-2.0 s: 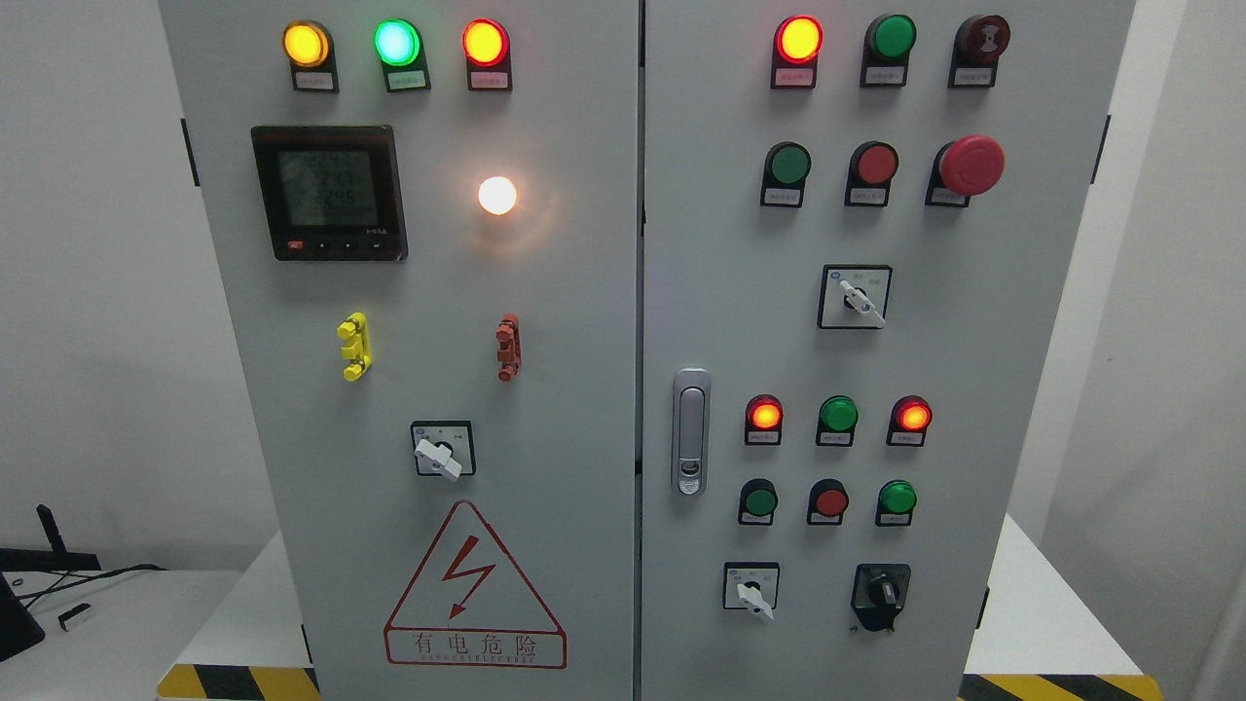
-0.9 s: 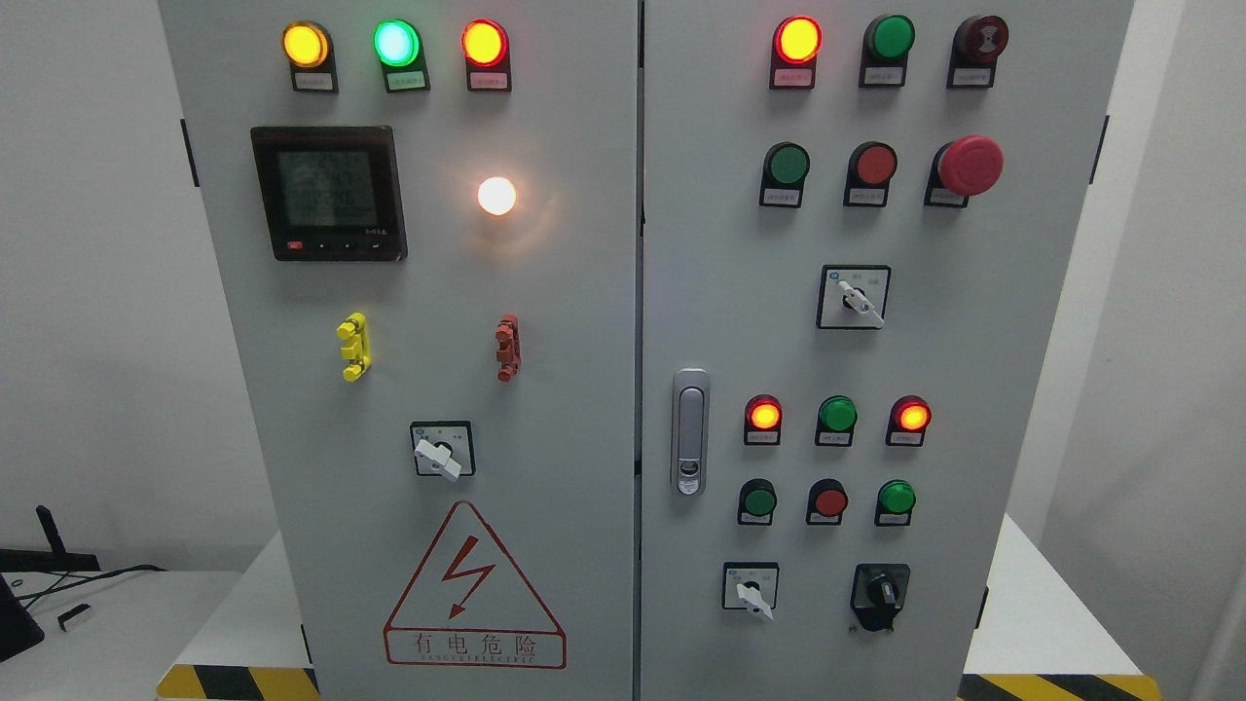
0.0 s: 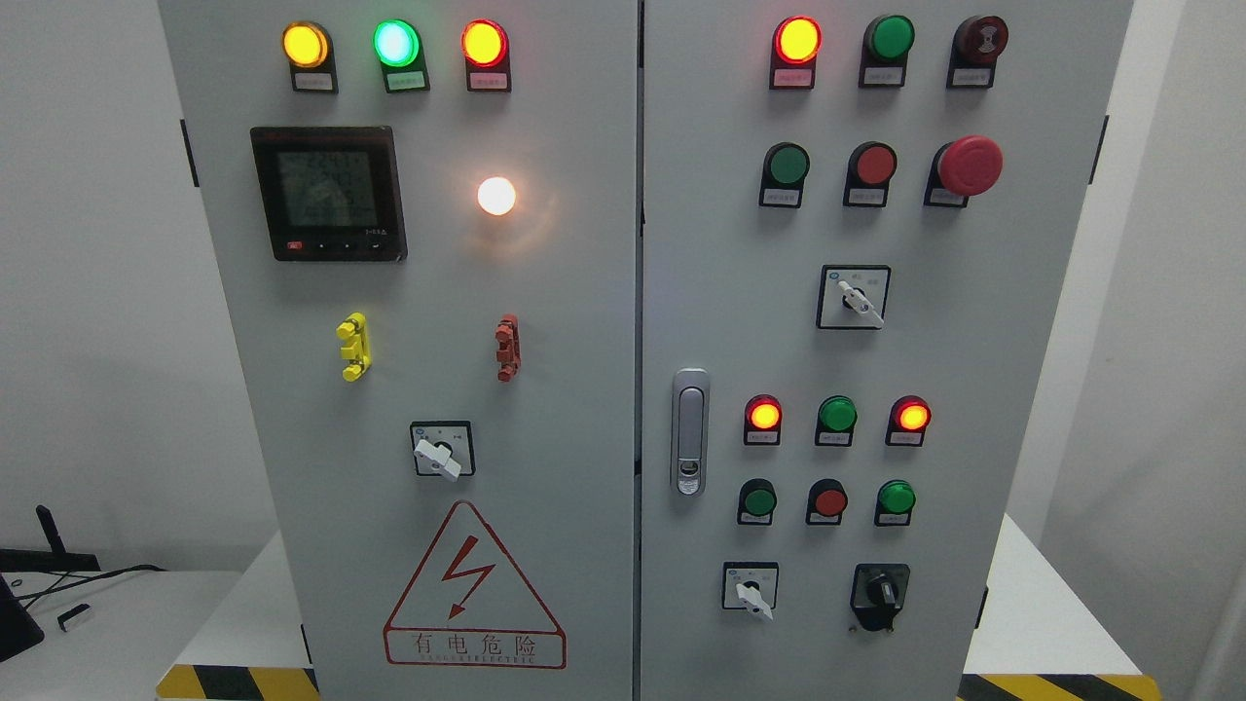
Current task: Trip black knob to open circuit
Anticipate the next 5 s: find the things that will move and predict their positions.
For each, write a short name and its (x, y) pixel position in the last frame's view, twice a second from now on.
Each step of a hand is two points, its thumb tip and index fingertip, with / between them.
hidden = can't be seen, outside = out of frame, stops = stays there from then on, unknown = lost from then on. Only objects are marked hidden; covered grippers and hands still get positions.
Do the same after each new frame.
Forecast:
grey robot hand: outside outside outside outside outside outside outside (950, 691)/(982, 673) (926, 674)/(954, 657) (910, 661)/(937, 644) (898, 648)/(924, 632)

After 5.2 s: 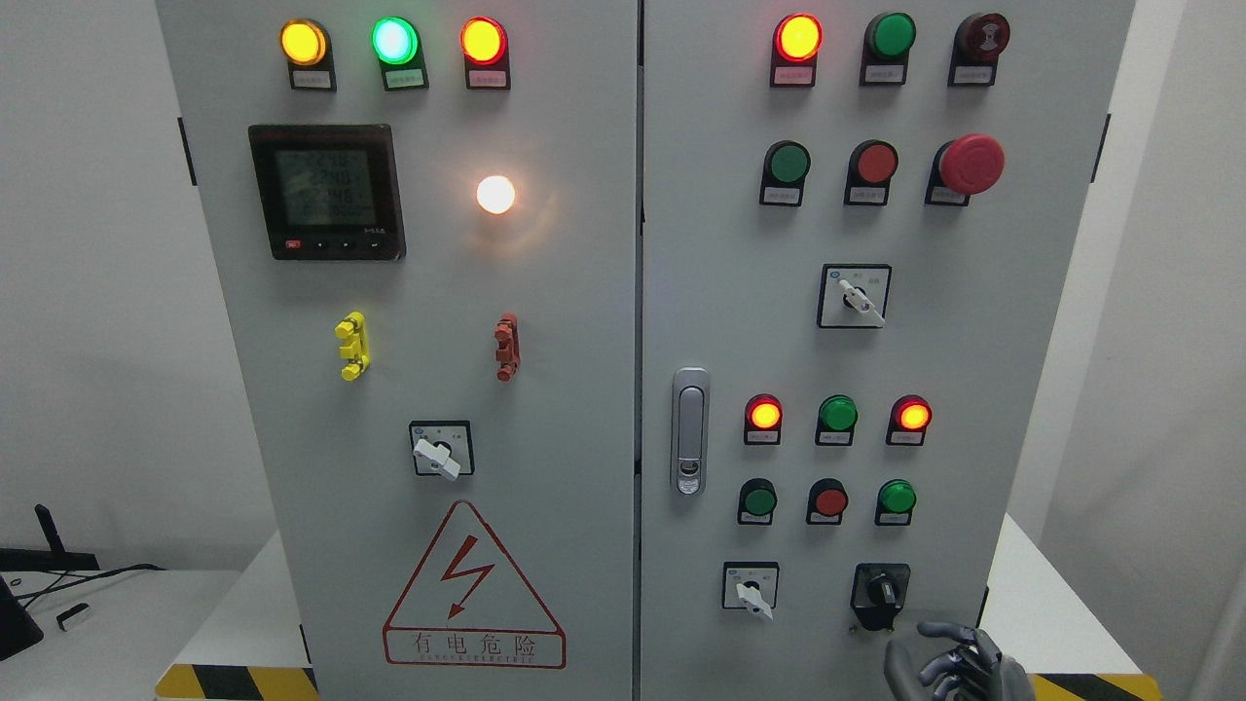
grey robot hand: (894, 643)/(919, 627) (888, 637)/(913, 623) (883, 632)/(908, 621) (879, 630)/(905, 619) (876, 627)/(900, 615) (873, 623)/(896, 612) (871, 618)/(894, 610) stops

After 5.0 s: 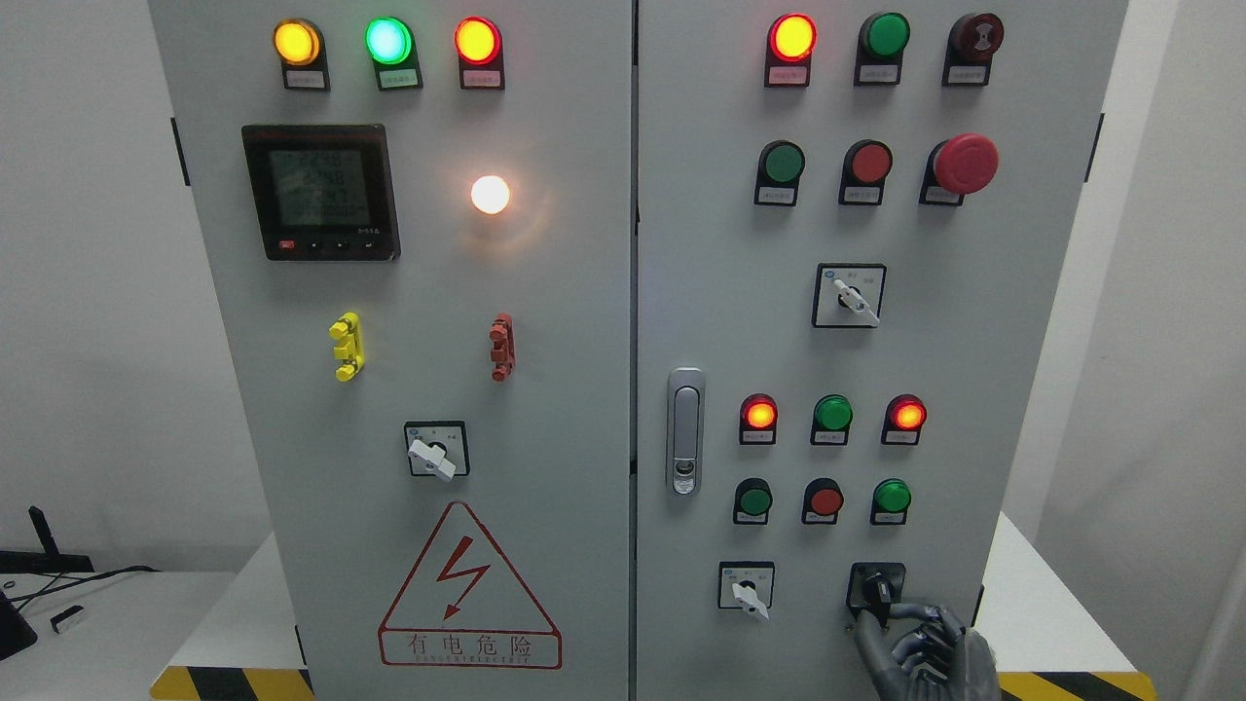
black rotary knob: (878, 596) (873, 594) (868, 593) (865, 592) (862, 591) (857, 589) (852, 588) (849, 588) stops
grey robot hand: (864, 615)/(888, 611) (856, 615)/(882, 611) (848, 615)/(876, 611) (842, 611)/(874, 609) (840, 607)/(872, 606) (838, 604)/(868, 604) (836, 600)/(863, 602) (833, 599)/(860, 602) (829, 598)/(857, 602) stops

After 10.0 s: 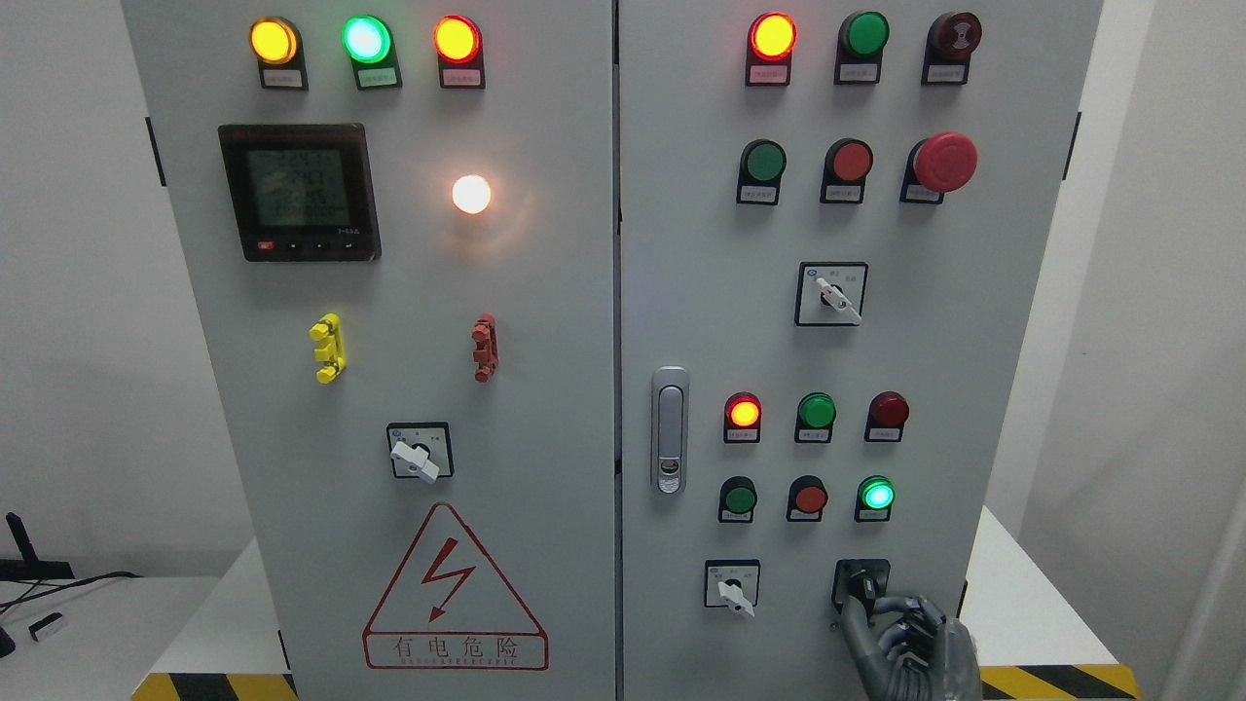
grey robot hand: (851, 600)/(874, 606) (847, 600)/(870, 604) (846, 601)/(869, 601) (845, 601)/(869, 598) (851, 603)/(873, 598) (858, 604)/(878, 599) (857, 605)/(880, 600) (855, 608)/(882, 600) (866, 638)/(893, 622) (877, 669)/(904, 645) (888, 699)/(915, 668)

